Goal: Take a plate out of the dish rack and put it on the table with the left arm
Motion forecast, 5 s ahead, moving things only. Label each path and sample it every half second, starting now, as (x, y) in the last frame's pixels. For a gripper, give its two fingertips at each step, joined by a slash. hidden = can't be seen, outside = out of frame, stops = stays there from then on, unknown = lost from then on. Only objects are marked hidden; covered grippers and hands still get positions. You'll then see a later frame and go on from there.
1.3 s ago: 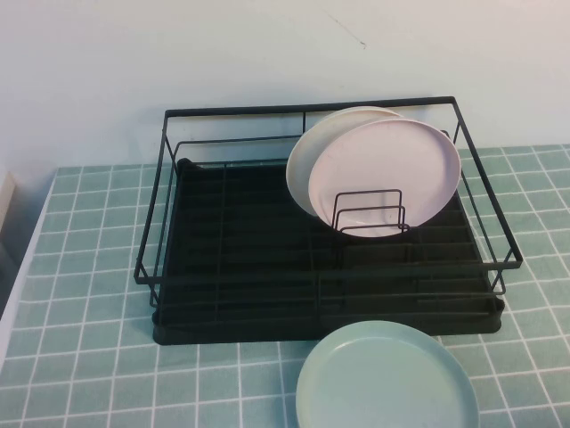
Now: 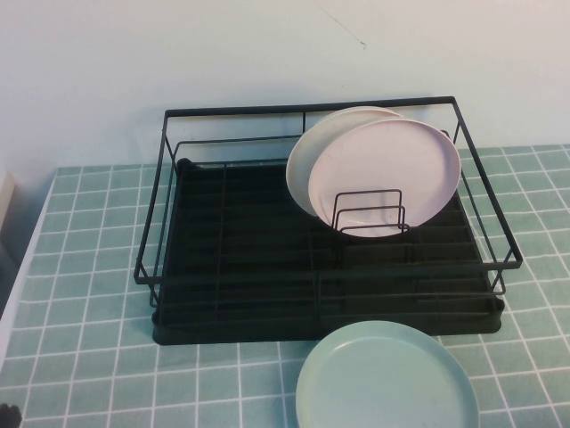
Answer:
pink plate: (385, 177) (385, 177) (385, 177) (385, 177) (385, 177) (385, 177) (385, 169) (387, 156) (396, 121) (407, 175) (416, 315)
black robot gripper: (19, 413)/(6, 407) outside outside outside (123, 205)/(152, 151) (266, 164)/(290, 134) (319, 160)/(331, 135) (328, 153)/(330, 130) (326, 108)/(326, 84) (317, 125)/(316, 100) (330, 268)/(322, 254)

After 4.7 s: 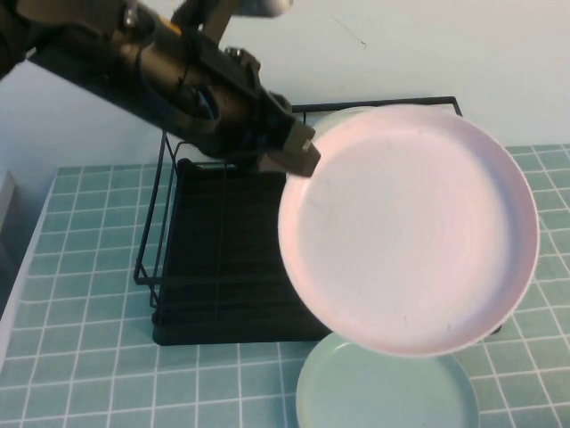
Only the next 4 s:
pink plate: (409, 230) (421, 372) (398, 404) (389, 403) stops
black robot gripper: (315, 163)/(312, 139) (339, 338)/(330, 330) (338, 357)/(327, 348) (310, 335)/(304, 291) (114, 334)/(112, 309) (58, 357)/(56, 340) outside outside outside

